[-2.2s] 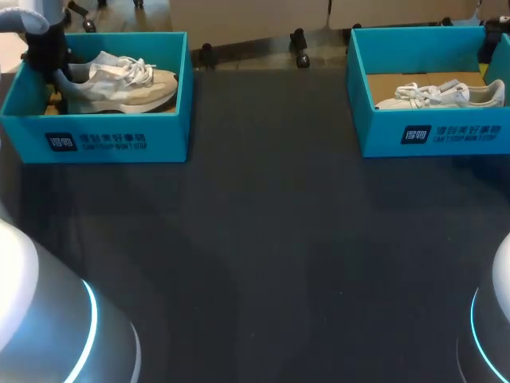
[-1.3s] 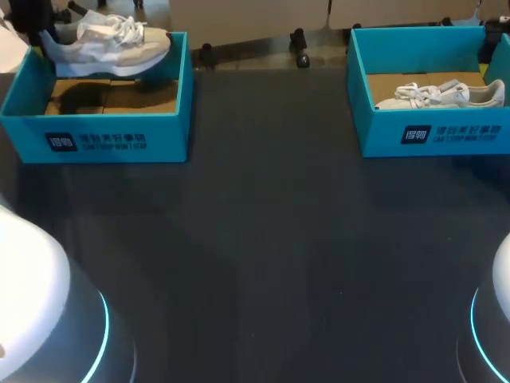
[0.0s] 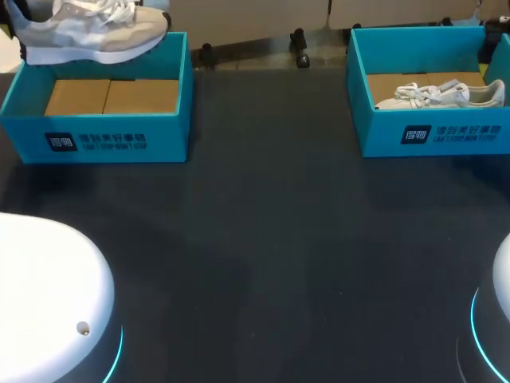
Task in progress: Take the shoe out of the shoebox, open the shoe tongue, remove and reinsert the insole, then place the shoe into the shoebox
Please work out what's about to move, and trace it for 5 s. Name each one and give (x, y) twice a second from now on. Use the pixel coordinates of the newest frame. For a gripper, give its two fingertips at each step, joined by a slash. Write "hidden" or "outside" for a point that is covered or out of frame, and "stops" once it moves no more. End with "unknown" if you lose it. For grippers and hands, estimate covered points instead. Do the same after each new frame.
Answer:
beige and white sneaker: (89, 30) (92, 53) (99, 89) (121, 115) (143, 141) (166, 168) (210, 199) (219, 200) (253, 219) (265, 233) (278, 247)
robot's left gripper: (22, 37)/(12, 37) (23, 62)/(13, 62) (21, 101)/(10, 100) (50, 135)/(39, 134) (54, 137)/(43, 136) (82, 166)/(72, 165) (128, 197)/(117, 196) (136, 197)/(125, 196) (174, 222)/(165, 221) (203, 238)/(194, 238) (213, 249)/(204, 249)

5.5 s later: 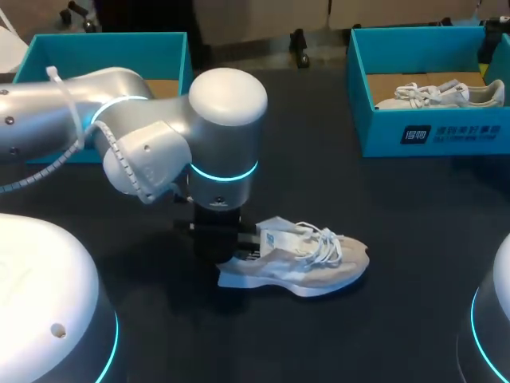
robot's left gripper: (216, 257)/(208, 257) (218, 261)/(209, 260) (225, 263)/(205, 261) (245, 247)/(200, 250) (227, 232)/(180, 251) (211, 223)/(168, 251) (199, 204)/(164, 237) (172, 220)/(152, 257) (166, 222)/(161, 258) (161, 225)/(153, 262) (158, 227)/(148, 261)

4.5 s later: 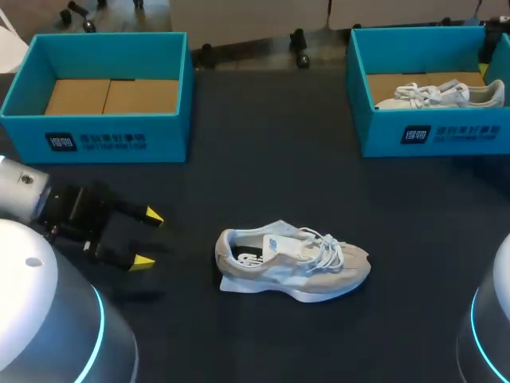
robot's left gripper: (161, 225)/(153, 262) (158, 227)/(148, 261) (161, 234)/(151, 268) (160, 238)/(149, 271) (169, 241)/(159, 274) (193, 246)/(185, 280) (203, 245)/(198, 281) (209, 245)/(204, 279) (211, 241)/(206, 275) (222, 242)/(217, 276) (228, 243)/(223, 278)

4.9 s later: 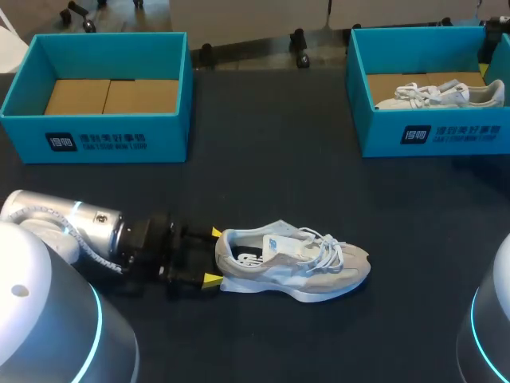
robot's left gripper: (227, 243)/(223, 278) (231, 244)/(227, 279) (236, 244)/(234, 279) (241, 244)/(238, 280) (245, 245)/(242, 281) (249, 246)/(246, 282) stops
robot's right gripper: (484, 75)/outside (484, 75)/outside (484, 75)/outside (484, 75)/outside (484, 75)/outside (484, 75)/outside (484, 75)/outside (484, 75)/outside (453, 81)/(498, 87) (418, 99)/(465, 107) (417, 107)/(464, 118)

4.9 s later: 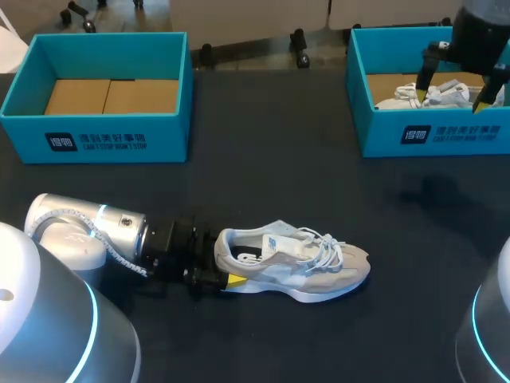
robot's right gripper: (422, 102)/(469, 112) (360, 136)/(407, 147) (323, 165)/(371, 177) (317, 168)/(365, 177) (269, 198)/(318, 203) (248, 210)/(296, 212) (244, 227)/(291, 225) (244, 245)/(289, 238) (257, 248)/(300, 237) (262, 253)/(303, 240) (269, 255)/(309, 239)

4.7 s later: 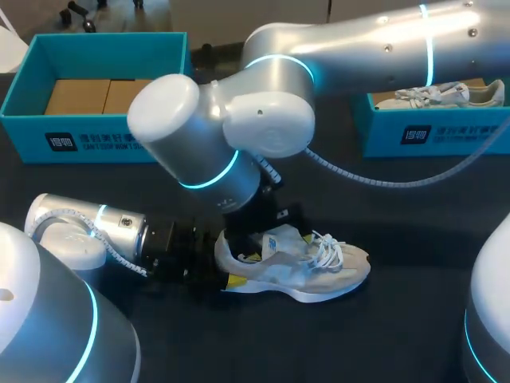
robot's right gripper: (265, 256)/(306, 242) (272, 254)/(312, 238) (281, 245)/(324, 232) (289, 244)/(310, 239) (284, 237)/(304, 234) (295, 235)/(302, 234) (303, 239)/(304, 239) (329, 239)/(331, 239) (340, 247)/(342, 247) (347, 254)/(348, 255) (340, 255)/(360, 264)

